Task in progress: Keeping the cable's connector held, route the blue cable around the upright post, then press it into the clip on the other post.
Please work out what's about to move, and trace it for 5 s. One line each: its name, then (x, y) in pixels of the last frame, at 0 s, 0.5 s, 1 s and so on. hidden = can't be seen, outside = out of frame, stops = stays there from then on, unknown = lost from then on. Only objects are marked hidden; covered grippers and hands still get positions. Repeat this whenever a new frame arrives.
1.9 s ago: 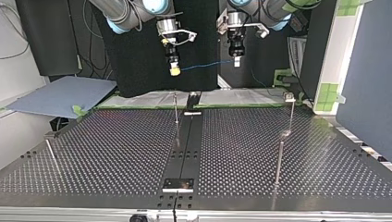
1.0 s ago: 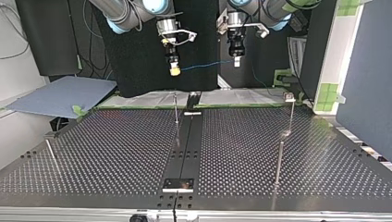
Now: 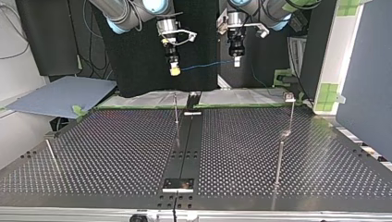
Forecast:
blue cable: (233, 64) (233, 64) (233, 64) (233, 64) (233, 64) (233, 63) (234, 62) (234, 62) (235, 63) (236, 68) (238, 73)
robot's left gripper: (236, 64) (236, 64) (236, 64) (236, 64) (236, 64) (237, 63) (237, 62) (237, 62) (237, 62) (240, 64) (245, 71)
robot's right gripper: (175, 71) (175, 71) (175, 71) (175, 71) (175, 71) (175, 71) (175, 71) (174, 66) (175, 57) (178, 67) (184, 75)

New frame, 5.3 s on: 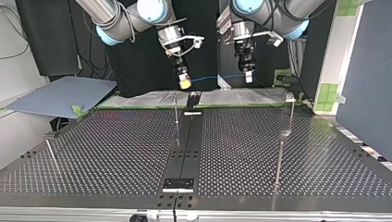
blue cable: (239, 76) (242, 89) (248, 101) (255, 115) (261, 130) (265, 140) (268, 146) (269, 150) (267, 148) (263, 145) (259, 139)
robot's left gripper: (248, 80) (260, 96) (280, 110) (285, 127) (299, 146) (311, 162) (326, 172) (308, 171) (297, 165) (294, 166) (281, 154)
robot's right gripper: (186, 83) (185, 96) (195, 103) (198, 119) (193, 143) (197, 144) (201, 141) (200, 141) (205, 131) (208, 123) (207, 116)

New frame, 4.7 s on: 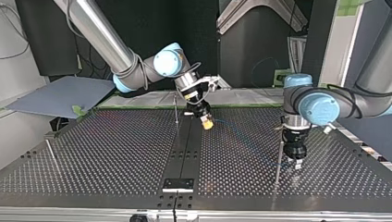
blue cable: (262, 144) (257, 136) (255, 131) (251, 126) (249, 124) (248, 124) (247, 124) (244, 125) (242, 127) (239, 127) (237, 126)
robot's left gripper: (294, 163) (279, 154) stops
robot's right gripper: (209, 121) (206, 114) (202, 104) (201, 95) (200, 87) (195, 78) (192, 74) (184, 71) (177, 75) (169, 71) (161, 69)

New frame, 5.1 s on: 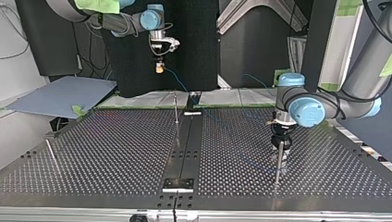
robot's left gripper: (279, 152) (276, 148) (275, 143) (281, 145) (289, 143) (289, 138) (289, 138) (293, 136) (287, 130) (300, 119) (318, 117)

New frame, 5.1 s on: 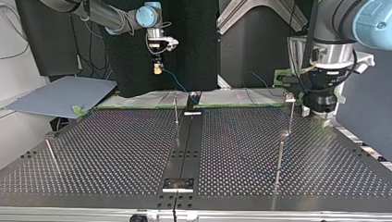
robot's left gripper: (315, 119) (309, 125) (292, 125) (290, 126) (299, 126) (299, 125) (289, 129) (268, 138) (238, 136) (235, 135) (232, 145)

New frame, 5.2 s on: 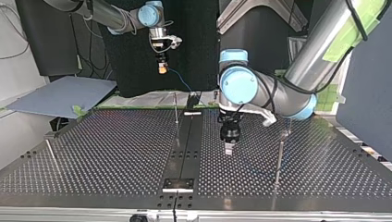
robot's left gripper: (229, 147) (235, 147) (239, 141) (236, 133) (236, 126) (231, 120) (227, 120) (209, 112) (204, 107) (197, 100) (184, 92)

